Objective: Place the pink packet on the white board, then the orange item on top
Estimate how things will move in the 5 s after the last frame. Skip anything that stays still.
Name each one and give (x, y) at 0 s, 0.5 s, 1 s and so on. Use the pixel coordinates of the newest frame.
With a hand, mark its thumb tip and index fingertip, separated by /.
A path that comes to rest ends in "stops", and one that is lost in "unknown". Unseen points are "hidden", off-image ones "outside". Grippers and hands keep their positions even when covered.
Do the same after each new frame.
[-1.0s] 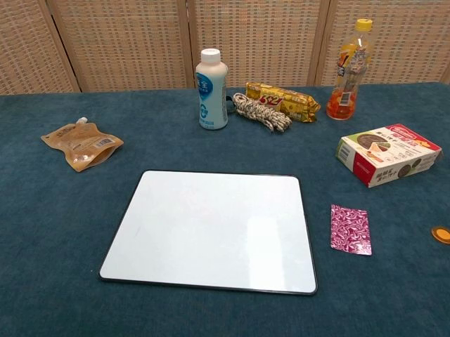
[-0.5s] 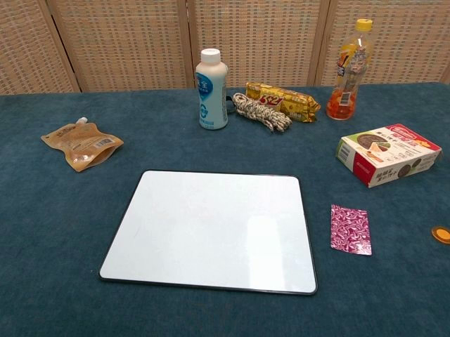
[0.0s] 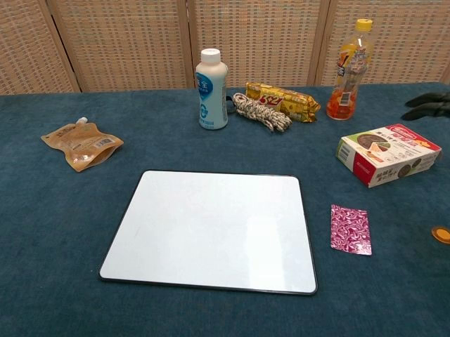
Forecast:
pink patterned packet: (350, 230) (350, 230) (350, 230) (350, 230) (350, 230) (352, 232) (352, 234) (334, 212) (298, 195) (252, 210) (234, 216)
five-fingered robot hand: (449, 168)/(402, 117) (384, 220)/(316, 168) (388, 233)/(321, 194) (390, 243)/(325, 211) (390, 248)/(328, 219) (384, 247)/(329, 222) (372, 243)/(332, 221) (349, 221)/(320, 201) (309, 198)/(281, 173) (269, 203)/(212, 155) (307, 188)/(252, 142)

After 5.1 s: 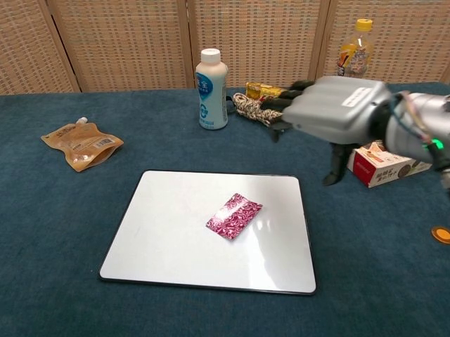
round orange disc: (442, 234) (442, 234) (442, 234) (442, 234) (442, 234) (442, 234) (444, 236) (416, 220) (337, 197) (267, 195) (241, 198)
five-fingered robot hand: (326, 183)/(275, 140) (426, 204)/(397, 177) (449, 242)/(430, 220) (448, 244)/(422, 218) (449, 246)/(429, 227) (446, 248)/(426, 228) (448, 248)/(431, 231) (422, 232)/(403, 215) (342, 209)/(325, 193) (270, 206)/(258, 192) (242, 208)/(234, 193)

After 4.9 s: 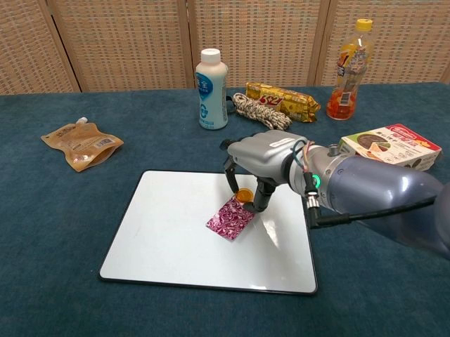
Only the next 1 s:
round orange disc: (244, 196) (231, 204) (229, 213)
five-fingered robot hand: (245, 206)/(236, 192) (233, 216)/(224, 201) (235, 220)/(211, 181)

